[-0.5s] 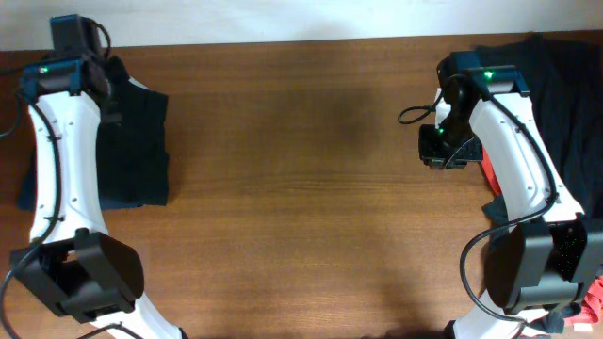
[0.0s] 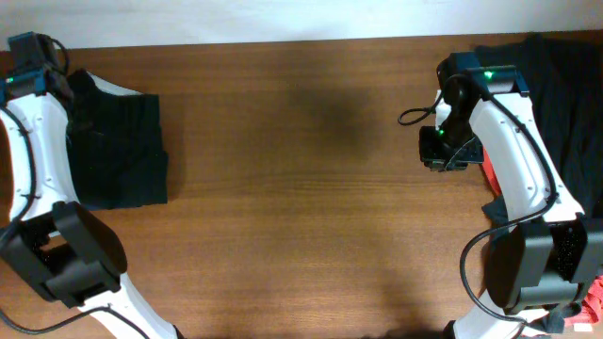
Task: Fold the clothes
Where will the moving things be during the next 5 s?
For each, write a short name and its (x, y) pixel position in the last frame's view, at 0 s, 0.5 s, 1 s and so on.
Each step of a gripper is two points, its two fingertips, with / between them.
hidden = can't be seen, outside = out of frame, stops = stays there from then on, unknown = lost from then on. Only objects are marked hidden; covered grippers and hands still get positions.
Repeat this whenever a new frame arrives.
folded dark garment: (100, 144) (94, 151) (88, 158) stops
robot's left gripper: (59, 133)/(60, 132) (7, 162)/(56, 141) (130, 129)/(175, 120) (190, 182)/(236, 180) (180, 178)/(231, 182) (143, 220)/(204, 230) (143, 221)/(204, 230) (143, 221)/(204, 230) (148, 234)/(207, 243) (154, 264)/(210, 272) (154, 265)/(210, 272)
robot's right gripper: (433, 169)/(438, 169) (432, 169)/(439, 169) (399, 151)/(430, 153) (404, 175)/(447, 180) (415, 197)/(463, 192) (420, 205)/(469, 198) (420, 206)/(469, 200) (425, 211)/(478, 200) (420, 202)/(472, 193) (415, 209)/(464, 200) (415, 209)/(464, 200)

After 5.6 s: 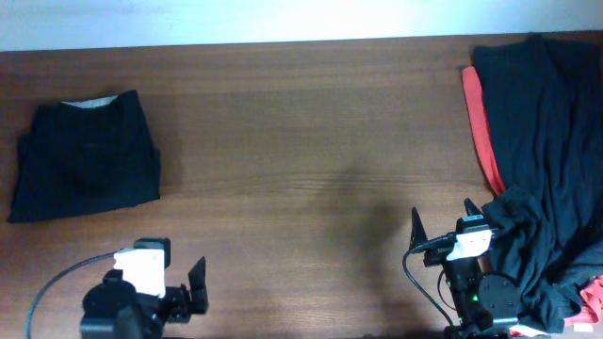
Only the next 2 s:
robot's left gripper: (148, 261)/(203, 261) (152, 217)/(203, 217) (157, 217)/(207, 216) stops

